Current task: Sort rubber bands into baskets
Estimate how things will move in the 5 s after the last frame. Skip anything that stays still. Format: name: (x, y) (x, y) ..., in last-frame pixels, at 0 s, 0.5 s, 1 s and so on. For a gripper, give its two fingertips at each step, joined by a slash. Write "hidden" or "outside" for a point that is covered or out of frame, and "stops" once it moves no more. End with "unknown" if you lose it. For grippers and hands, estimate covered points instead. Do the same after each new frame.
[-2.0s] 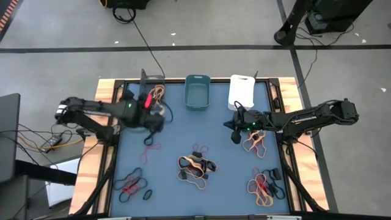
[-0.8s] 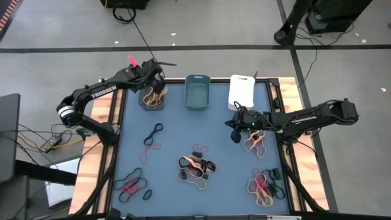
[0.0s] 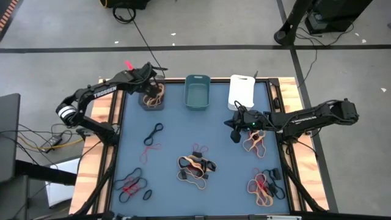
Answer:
robot's left gripper: (140, 85)/(147, 88) (160, 103)/(164, 107) (181, 131)/(183, 138) (185, 148)/(185, 155) (187, 153)/(187, 160) (187, 155)/(187, 162) (185, 155)/(186, 159) stops

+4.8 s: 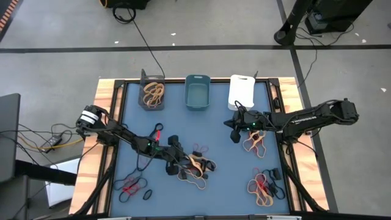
tan rubber band: (192, 166) (191, 166) (191, 166) (191, 166) (191, 166) (191, 166) (191, 165) (191, 160) (179, 117) (169, 107) (159, 97)
robot's left gripper: (186, 156)/(186, 158) (187, 153)/(187, 153) (186, 153)/(186, 153) (185, 147)/(185, 149) (186, 150)/(186, 155) (186, 152)/(186, 157) (187, 152)/(187, 155) (187, 146)/(187, 147) (174, 113)/(174, 113) (160, 89)/(160, 89) (148, 83)/(149, 83)

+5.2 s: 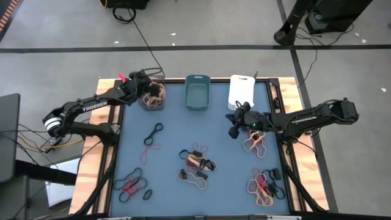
robot's left gripper: (146, 82)/(146, 82) (147, 75)/(151, 77) (153, 81)/(156, 82) (169, 109)/(169, 110) (175, 151)/(175, 152) (179, 172)/(179, 174) (181, 173)/(182, 178) (175, 172)/(175, 178) (173, 166)/(175, 172) (174, 169)/(175, 175) (170, 167)/(170, 167)
robot's right gripper: (225, 116)/(226, 115) (225, 112)/(226, 111) (223, 109)/(225, 107) (220, 118)/(220, 118) (220, 124)/(220, 123) (221, 127)/(221, 126) (222, 136)/(222, 134) (221, 139)/(222, 136) (220, 140)/(221, 137) stops

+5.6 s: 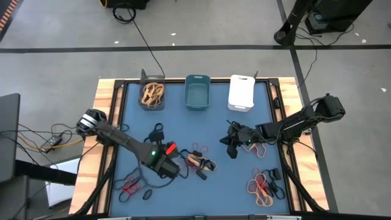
thin tan rubber band: hidden hidden hidden hidden (164, 87) (157, 92) (151, 96) stops
robot's left gripper: (165, 148)/(165, 148) (175, 127)/(175, 127) (173, 101)/(174, 101) (165, 77)/(165, 77) (152, 76)/(153, 76) (140, 88)/(140, 88) (145, 88)/(145, 88) (145, 85)/(149, 88) (159, 89)/(162, 93) (182, 124)/(182, 129) (190, 146)/(189, 152)

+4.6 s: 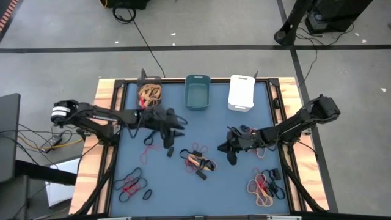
thick tan rubber band: (202, 163) (202, 163) (202, 163) (202, 163) (202, 163) (202, 163) (200, 161) (196, 145) (195, 119) (177, 98) (148, 98)
small black rubber band loop: (210, 165) (210, 165) (210, 165) (210, 165) (210, 165) (210, 165) (207, 163) (197, 151) (191, 140) stops
robot's left gripper: (185, 129)/(185, 135) (191, 147)/(190, 153) (192, 155)/(190, 161) (193, 155)/(192, 159) (191, 156)/(190, 159) (190, 159)/(190, 161) (192, 161)/(192, 161) (195, 143)/(195, 143) (195, 111)/(195, 111) (178, 93)/(178, 93) (148, 87)/(148, 87)

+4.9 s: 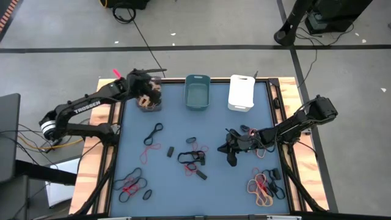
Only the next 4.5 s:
tan rubber band: (254, 141) (254, 141) (254, 141) hidden hidden hidden hidden hidden (222, 149) (216, 150)
robot's left gripper: (153, 86)/(153, 86) (147, 90)/(148, 90) (150, 90)/(154, 93) (174, 102)/(177, 106) (190, 123)/(192, 127) (197, 133)/(198, 138) (197, 135)/(199, 140) (201, 135)/(202, 140) (209, 141)/(209, 147) (211, 139)/(210, 150)
robot's right gripper: (217, 150)/(218, 149) (217, 150)/(217, 149) (218, 153)/(218, 152) (230, 151)/(230, 150) (241, 152)/(241, 151) (242, 152)/(244, 148) (244, 148)/(246, 145) (242, 150)/(242, 149) (222, 154)/(222, 153) (215, 152)/(215, 152)

